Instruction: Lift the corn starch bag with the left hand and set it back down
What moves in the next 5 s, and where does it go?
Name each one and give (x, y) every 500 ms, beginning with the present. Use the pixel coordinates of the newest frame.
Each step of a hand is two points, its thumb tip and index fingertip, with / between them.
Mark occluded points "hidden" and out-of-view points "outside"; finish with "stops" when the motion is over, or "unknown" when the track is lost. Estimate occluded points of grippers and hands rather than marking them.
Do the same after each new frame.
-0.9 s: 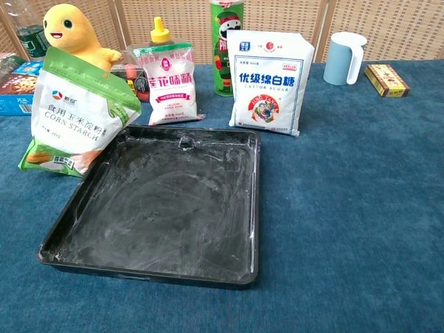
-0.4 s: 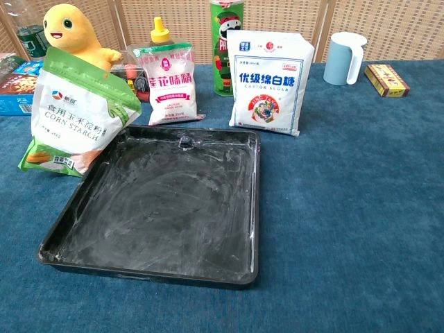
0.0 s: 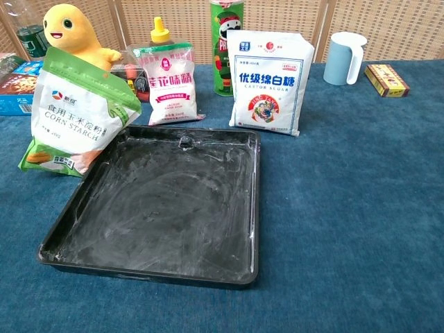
green and white corn starch bag: (78, 114) (78, 114) (78, 115) (83, 111) (84, 95) (81, 83) (88, 95) (99, 114) (99, 126) (80, 103) (70, 69)
left five-fingered robot hand: outside (53, 166)/(49, 101) (69, 164)/(62, 114) (74, 155)/(71, 123) (64, 137)/(62, 105) (52, 109)/(65, 73) (47, 85)/(74, 63) (56, 92)/(84, 77) (56, 99)/(83, 86) (52, 97)/(71, 78) (43, 96)/(49, 67)

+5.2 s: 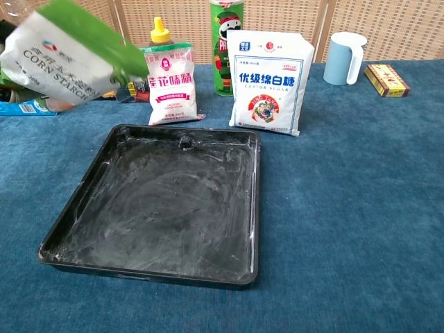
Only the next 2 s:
green and white corn starch bag: (66, 58) (63, 75) (81, 112) (79, 119) (79, 119)
left five-fingered robot hand: (40, 95)/(42, 64) (52, 128)/(43, 94) (62, 156)/(53, 109) (48, 156)/(43, 83) outside

